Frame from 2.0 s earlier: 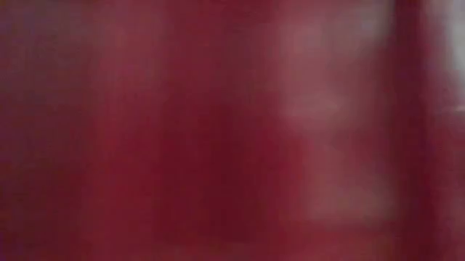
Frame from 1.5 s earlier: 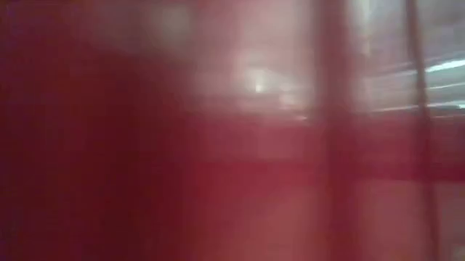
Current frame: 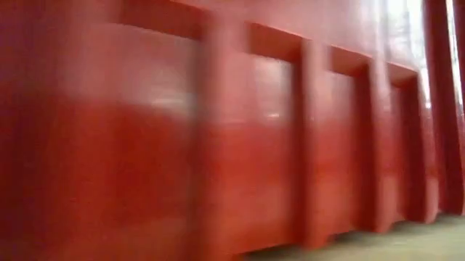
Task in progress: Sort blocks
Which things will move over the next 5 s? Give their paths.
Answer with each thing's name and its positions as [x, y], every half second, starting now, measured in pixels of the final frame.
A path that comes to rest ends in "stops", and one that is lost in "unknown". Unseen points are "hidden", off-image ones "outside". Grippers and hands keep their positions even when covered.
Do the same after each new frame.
red plastic bin: [225, 123] [226, 125] [227, 126] [232, 130] stops

